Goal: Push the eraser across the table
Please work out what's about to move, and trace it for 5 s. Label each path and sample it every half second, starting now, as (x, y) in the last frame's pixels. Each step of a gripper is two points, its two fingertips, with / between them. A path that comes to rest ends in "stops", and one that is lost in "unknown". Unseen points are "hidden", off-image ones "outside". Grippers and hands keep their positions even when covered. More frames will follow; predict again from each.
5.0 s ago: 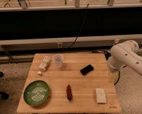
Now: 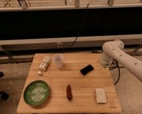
robot's right gripper: (102, 77)/(96, 64) (101, 77)/(96, 64) (100, 76)/(95, 64) (100, 76)/(94, 64) (99, 76)/(94, 64) (99, 76)/(93, 64) (98, 76)/(92, 65) (97, 76)/(91, 65) (95, 75)/(91, 67) (90, 71)/(90, 70) (87, 70)/(86, 70)

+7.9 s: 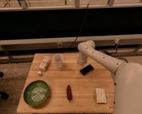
black eraser: (87, 70) (87, 70) (87, 70) (87, 70) (87, 70) (87, 70) (87, 70) (85, 70) (81, 70) (78, 70) (75, 71)
robot's right gripper: (79, 70)/(78, 69) (84, 69)/(83, 68) (93, 68)/(93, 67) (95, 68)/(94, 68) (95, 69)/(95, 69) (95, 70)/(95, 70) (94, 71)/(94, 70) (93, 71)/(92, 71) (89, 71)/(89, 71) (85, 71)/(85, 71) (83, 71)/(82, 71)

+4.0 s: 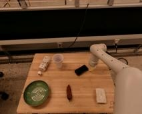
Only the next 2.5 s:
black eraser: (81, 70) (78, 70) (75, 71) (73, 71) (71, 71) (69, 71)
robot's right gripper: (89, 71)/(89, 71) (85, 71)/(85, 71) (83, 71)/(82, 71) (81, 72)/(80, 71) (79, 71)/(79, 71) (76, 70)/(75, 69)

